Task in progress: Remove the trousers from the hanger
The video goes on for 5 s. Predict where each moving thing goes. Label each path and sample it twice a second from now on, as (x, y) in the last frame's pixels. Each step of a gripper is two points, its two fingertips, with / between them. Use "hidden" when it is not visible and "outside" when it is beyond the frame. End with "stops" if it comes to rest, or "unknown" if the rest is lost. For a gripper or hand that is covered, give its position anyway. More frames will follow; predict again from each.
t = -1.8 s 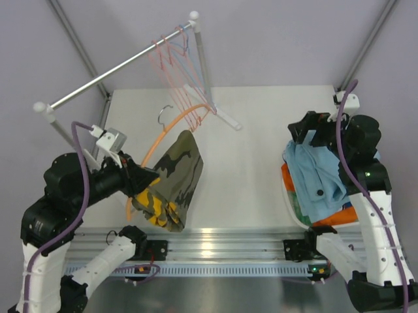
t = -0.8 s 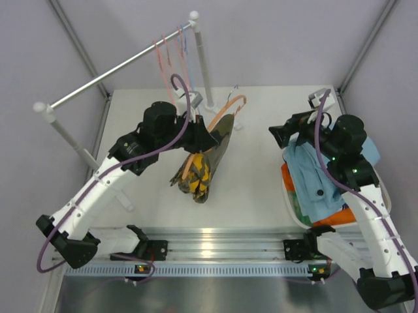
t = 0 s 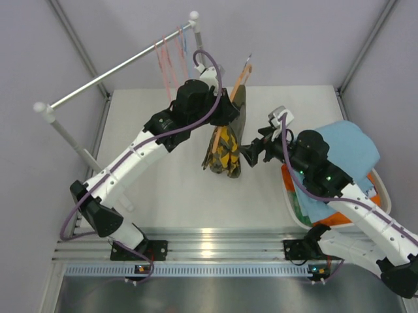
camouflage trousers: (227, 137) (233, 127) (229, 125) (228, 129) (229, 131) (232, 132) (235, 117) (246, 104) (246, 94) (265, 59) (318, 78)
orange hanger: (233, 106) (236, 94) (234, 93) (231, 95) (225, 101) (222, 111) (224, 112) (230, 108) (232, 114) (227, 139) (225, 153)
robot's left gripper: (236, 112)/(239, 113) (240, 100)/(243, 100) (240, 98)/(242, 98) (236, 98)/(239, 98) (228, 106)/(231, 106) (224, 115)/(226, 114) (225, 117)/(227, 116) (229, 118)/(232, 118) (232, 119)/(235, 118) (216, 158)/(218, 158) (215, 163)/(217, 163)
robot's right gripper: (238, 146)/(258, 130) (230, 143)/(250, 126) (226, 136)/(242, 121) (233, 125)/(234, 125) (239, 117)/(240, 116) (249, 100)/(250, 99) (261, 74)/(262, 73) (272, 50)/(273, 50) (258, 36)/(260, 36) outside outside

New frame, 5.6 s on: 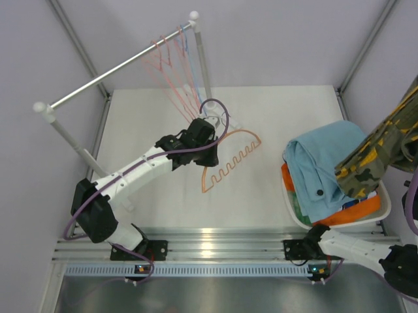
camouflage trousers: (389, 143) (386, 145) (391, 167) (370, 163) (352, 156) (331, 163) (318, 160) (297, 153) stops
orange hanger: (227, 155) (228, 155) (230, 154) (230, 153) (229, 153) (229, 153) (229, 154) (231, 155) (233, 151) (236, 158) (235, 158)
light blue garment: (329, 167) (329, 167) (329, 167) (329, 167) (328, 168) (326, 170) (322, 171) (317, 170) stops
robot's left gripper: (215, 163)/(217, 163) (215, 163)/(218, 163) (217, 162)/(220, 162) (218, 162)/(220, 162) (215, 163)/(218, 164) (216, 162)/(219, 162) (217, 162)/(219, 163) (219, 164)/(221, 165) (227, 160)/(229, 160) (239, 167)/(241, 169) (240, 168)/(242, 169)
robot's right gripper: outside outside outside outside (363, 87)/(364, 87) (335, 107)/(336, 106) (310, 127)/(340, 113) (313, 143)/(340, 150) (318, 153)/(337, 161) (315, 139)/(334, 150) (323, 137)/(338, 149)

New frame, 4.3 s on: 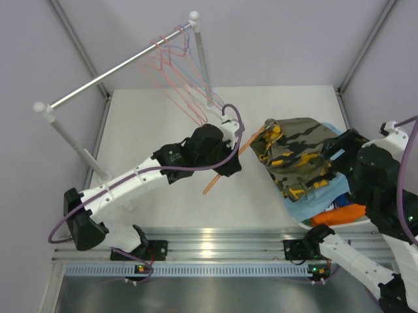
camouflage trousers: (297, 155) (297, 155) (297, 155) (299, 155) (305, 158) (302, 161) (300, 162) (300, 163) stops
orange hanger: (236, 158) (235, 158) (235, 157) (235, 156) (235, 155) (234, 155) (237, 155) (238, 155) (231, 141) (196, 136) (143, 149)
robot's left gripper: (239, 167)/(241, 169) (240, 167)/(242, 169) (239, 167)/(241, 168) (239, 166)/(241, 167) (238, 165)/(241, 166) (236, 162)/(238, 164) (240, 164)/(243, 165) (241, 164)/(243, 165) (234, 155)/(237, 156) (206, 139)/(209, 140) (140, 160)/(141, 161)
robot's right gripper: (327, 139)/(347, 150) (317, 143)/(333, 154) (318, 138)/(332, 149) (328, 138)/(328, 139) (355, 143)/(355, 143) (343, 172)/(348, 175) (333, 127)/(354, 135) (297, 149)/(310, 154) (325, 166)/(331, 169) (337, 170)/(338, 171) (338, 169)/(338, 169)

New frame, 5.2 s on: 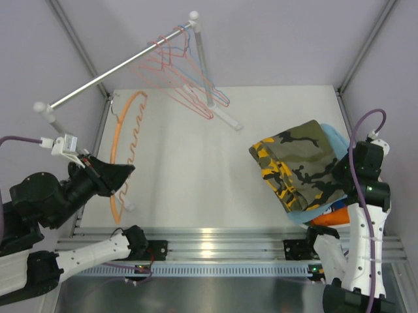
orange hanger: (125, 153) (122, 150) (139, 126) (131, 110) (127, 109) (132, 117) (125, 112) (110, 104) (113, 111) (116, 119) (115, 122)
robot's left gripper: (132, 165)/(134, 165) (133, 152)/(136, 151) (155, 129)/(157, 128) (148, 111)/(150, 109) (137, 113)/(139, 111) (139, 118)/(142, 115) (141, 123)/(160, 112) (174, 112)/(191, 108) (238, 153)/(255, 151) (246, 167)/(257, 161) (229, 157)/(238, 152)
robot's right gripper: (338, 169)/(338, 169) (337, 169)/(338, 170) (336, 166)/(337, 167) (336, 166)/(337, 167) (335, 165)/(336, 166) (335, 164)/(336, 165) (336, 164)/(337, 164) (337, 163)/(338, 164) (337, 159)/(339, 160) stops

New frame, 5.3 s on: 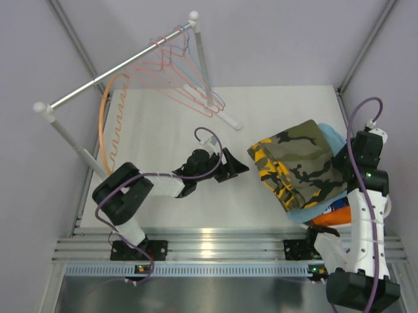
camouflage trousers: (300, 166) (305, 163) (308, 162) (311, 162) (311, 162) (311, 163) stops
orange hanger: (112, 122) (113, 122) (119, 121) (124, 120) (121, 117) (118, 114) (118, 116) (118, 118) (120, 119) (120, 120) (115, 122)
robot's left gripper: (238, 174)/(248, 168) (261, 165)/(274, 163) (265, 169)/(278, 167) (267, 166)/(281, 166) (266, 165)/(282, 166) (266, 165)/(281, 166) (266, 165)/(281, 167) (268, 164)/(283, 166) (271, 162)/(285, 165) stops
robot's right gripper: (337, 159)/(339, 160) (338, 149)/(349, 155) (365, 126)/(393, 143) (346, 141)/(367, 158) (339, 146)/(357, 162) (339, 150)/(356, 166) (336, 154)/(354, 171) (337, 158)/(343, 163) (346, 157)/(347, 158) (342, 161)/(349, 167) (335, 164)/(354, 181)

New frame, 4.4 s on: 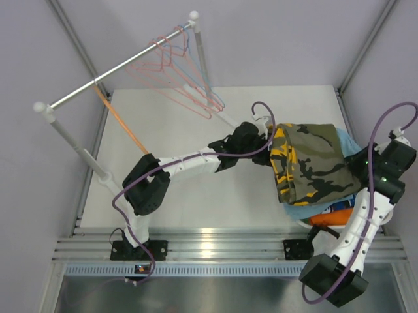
camouflage trousers: (313, 164) (312, 165) (312, 167) (312, 167) (320, 159) (322, 157) (317, 163) (315, 165) (313, 166) (316, 164) (319, 159)
orange hanger: (121, 120) (116, 122) (111, 124) (112, 123) (111, 123) (112, 124) (116, 124) (119, 123) (122, 120) (119, 121) (117, 119)
light blue garment: (321, 173) (320, 173) (318, 174) (318, 174) (326, 174) (328, 175) (324, 177) (323, 178) (323, 178) (326, 177) (330, 175)
robot's left gripper: (274, 161)/(288, 163) (274, 161)/(288, 164) (274, 161)/(288, 164) (275, 161)/(289, 163) (283, 156)/(296, 157) (290, 151)/(304, 152) (287, 152)/(301, 154) (284, 155)/(297, 157) (282, 158)/(295, 159) (280, 160)/(293, 160) (283, 156)/(296, 157)
robot's right gripper: (347, 160)/(348, 161) (335, 164)/(354, 181) (332, 167)/(345, 180) (338, 173)/(340, 175) (357, 162)/(359, 165) (348, 171)/(350, 173) (336, 173)/(355, 193) (344, 174)/(361, 197) (351, 177)/(367, 203) (344, 186)/(353, 203) (352, 183)/(356, 189)

